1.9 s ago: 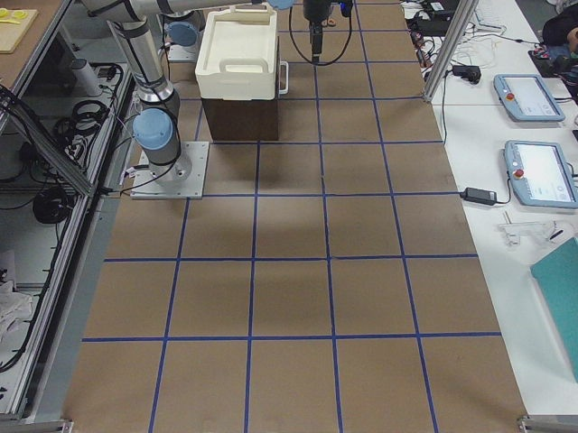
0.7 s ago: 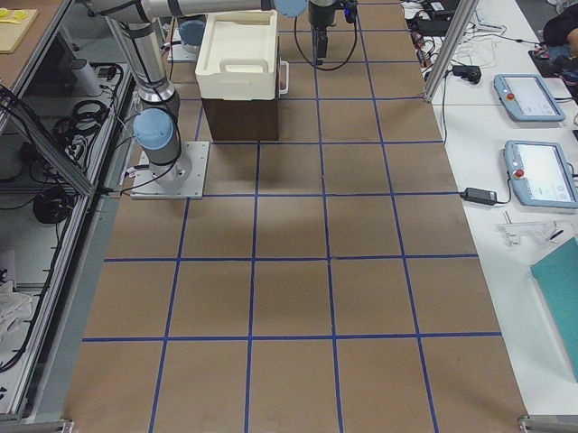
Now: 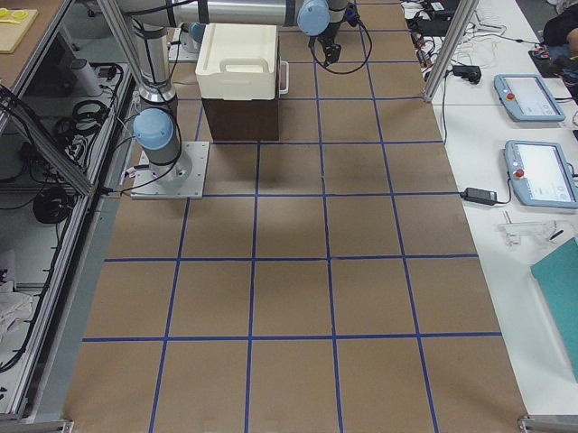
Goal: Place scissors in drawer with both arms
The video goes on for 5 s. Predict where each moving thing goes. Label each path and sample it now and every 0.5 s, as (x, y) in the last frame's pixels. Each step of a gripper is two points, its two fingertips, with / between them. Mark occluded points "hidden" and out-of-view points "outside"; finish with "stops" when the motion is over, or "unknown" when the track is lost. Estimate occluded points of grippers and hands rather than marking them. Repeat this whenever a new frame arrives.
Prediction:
wooden drawer with white handle: (257, 80) (257, 80) (257, 80) (257, 80) (257, 80) (257, 80) (258, 80) (259, 80) (261, 80) (264, 80) (274, 80)
black robot gripper: (325, 68)/(330, 63) (308, 67)/(321, 68) (291, 67)/(312, 72) (288, 71)/(308, 78) (284, 75)/(303, 82) (283, 77)/(301, 85) (282, 80)/(299, 87) (286, 81)/(300, 87) (289, 83)/(302, 88) (293, 84)/(304, 88) (303, 84)/(314, 87)

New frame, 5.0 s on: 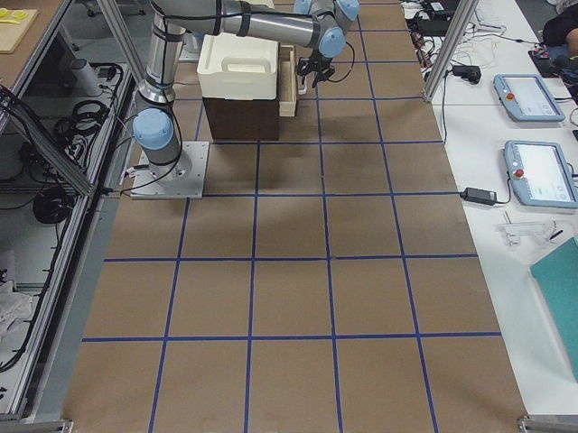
wooden drawer with white handle: (274, 80) (280, 81) (287, 81) (293, 81) (297, 82) (301, 82) stops
black robot gripper: (303, 84)/(313, 88) (309, 83)/(320, 87) (316, 83)/(326, 86) (322, 82)/(332, 85) (326, 83)/(337, 85) (329, 83)/(341, 86) (331, 83)/(344, 85) (327, 79)/(349, 83) (320, 65)/(341, 72) (312, 51)/(333, 62) (307, 44)/(326, 55)

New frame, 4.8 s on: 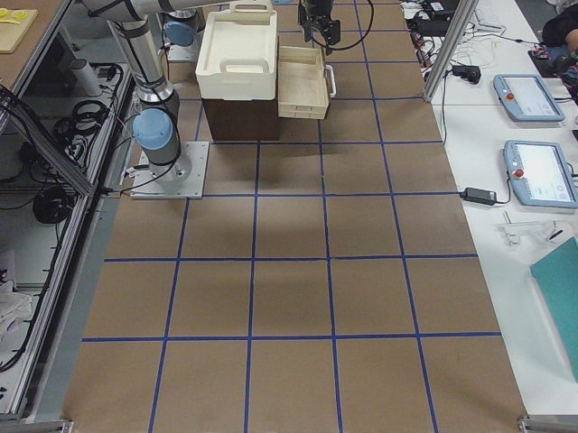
orange-handled scissors: hidden hidden hidden (305, 64) (302, 74) (300, 82) stops
black robot gripper: (307, 41)/(328, 54) (305, 48)/(321, 57) (304, 55)/(313, 59) (302, 62)/(307, 63) (299, 70)/(304, 71) (295, 77)/(304, 77) (291, 74)/(307, 75) (287, 63)/(310, 64) (292, 56)/(306, 55) (300, 55)/(301, 51) (300, 55)/(301, 51)

